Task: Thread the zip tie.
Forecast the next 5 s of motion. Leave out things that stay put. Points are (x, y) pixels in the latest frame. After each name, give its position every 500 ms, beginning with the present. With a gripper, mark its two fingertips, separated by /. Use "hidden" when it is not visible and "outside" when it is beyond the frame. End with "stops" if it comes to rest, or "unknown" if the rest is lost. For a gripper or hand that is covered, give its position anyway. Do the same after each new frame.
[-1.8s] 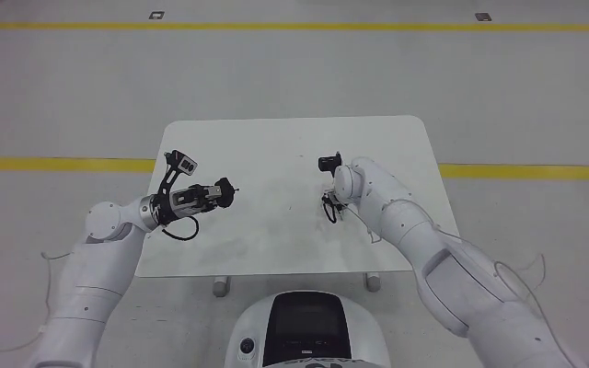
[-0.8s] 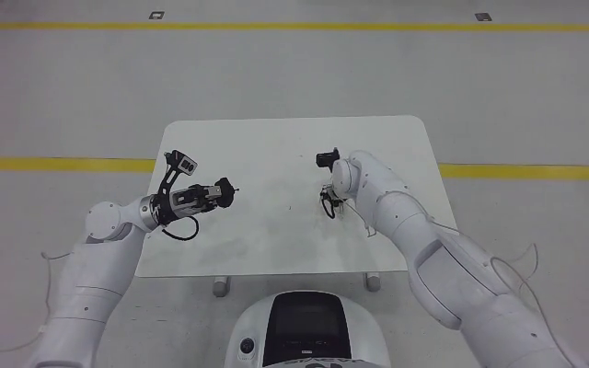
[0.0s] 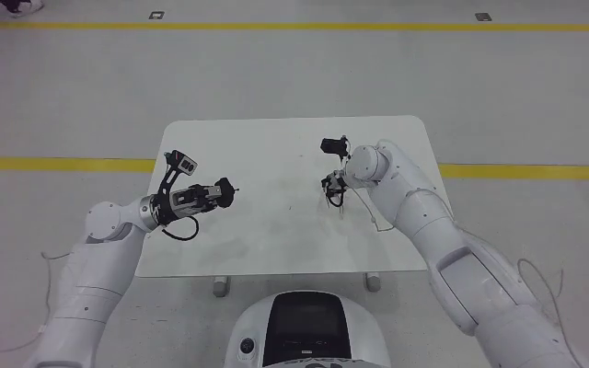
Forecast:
black zip tie: (327, 191) (318, 172) (311, 165) (311, 156) (310, 158) (305, 163) (301, 167) (298, 169) (300, 167) (299, 169) (296, 172)
black zip tie: (223, 193) (223, 193) (227, 191) (247, 187) (257, 190) (265, 194) (268, 194) (272, 193) stops
robot's left gripper: (233, 189)/(233, 189) (233, 189)/(233, 189) (235, 188)/(234, 188) (259, 185)/(259, 185) (265, 182)/(265, 182) (277, 188)/(277, 188) (277, 187)/(277, 186) (284, 186)/(284, 186) stops
robot's right gripper: (323, 190)/(323, 190) (316, 168)/(316, 168) (307, 167)/(307, 167) (308, 157)/(309, 157) (311, 151)/(311, 151) (304, 162)/(305, 162) (301, 163)/(302, 162) (297, 166)/(297, 166) (300, 165)/(301, 165) (298, 166)/(299, 166) (295, 170)/(296, 169)

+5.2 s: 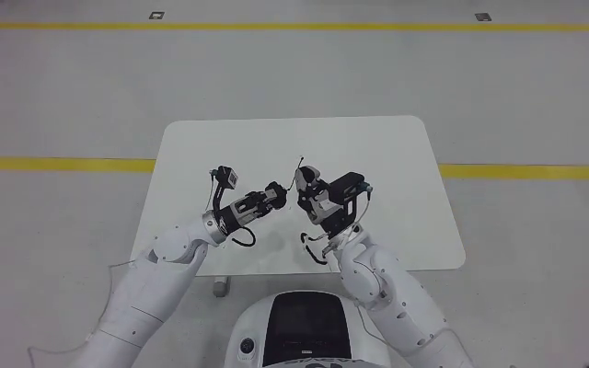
black zip tie: (295, 173) (295, 173) (295, 174) (295, 175) (295, 177) (293, 178) (294, 179) (291, 184) (291, 186) (288, 184) (281, 177)
robot's right gripper: (295, 170)/(296, 170) (296, 170)/(296, 170) (295, 171)/(295, 171) (295, 172)/(296, 172) (295, 174)/(296, 174) (293, 175)/(294, 175) (295, 176)/(296, 176) (291, 180)/(292, 180) (290, 181)/(292, 180) (281, 197)/(324, 172) (286, 204)/(334, 165)

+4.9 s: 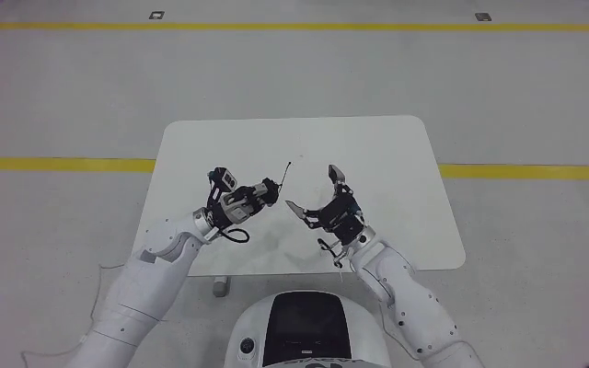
black zip tie: (283, 179) (276, 169) (276, 167) (273, 164) (270, 160) (270, 160) (270, 160) (269, 161) (266, 162) (270, 166) (273, 168)
black zip tie: (267, 191) (261, 184) (261, 183) (259, 179) (257, 174) stops
robot's left gripper: (276, 185)/(276, 184) (271, 179)/(271, 179) (271, 179)/(271, 179) (270, 176)/(270, 176) stops
robot's right gripper: (284, 206)/(332, 166) (287, 203)/(334, 163) (286, 203)/(329, 162) (280, 206)/(323, 162) (269, 210)/(312, 164) (272, 191)/(293, 169) (270, 186)/(285, 170) (271, 181)/(279, 172) (277, 175)/(277, 175) (284, 173)/(284, 172) (290, 171)/(290, 171)

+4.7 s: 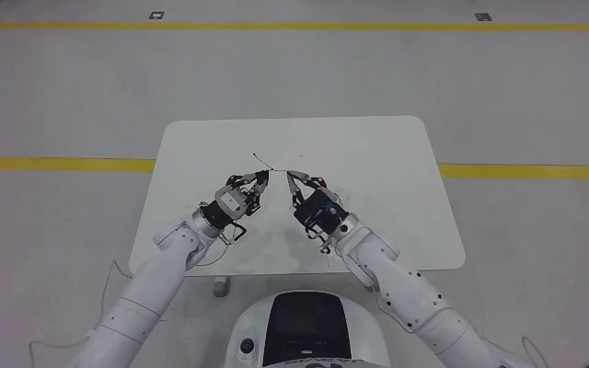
black zip tie: (271, 167) (275, 168) (278, 170) (281, 171) (284, 172) (287, 173) (289, 174) (290, 175) (288, 179) (283, 185) (277, 185)
robot's right gripper: (286, 172)/(287, 172) (292, 171)/(292, 171) (294, 172)/(295, 172) (297, 173)/(298, 173) (300, 174)/(300, 174) (300, 177)/(301, 176) (302, 178)/(302, 178) (304, 179)/(305, 179) (297, 195)/(317, 175) (295, 210)/(336, 172) (308, 201)/(350, 168)

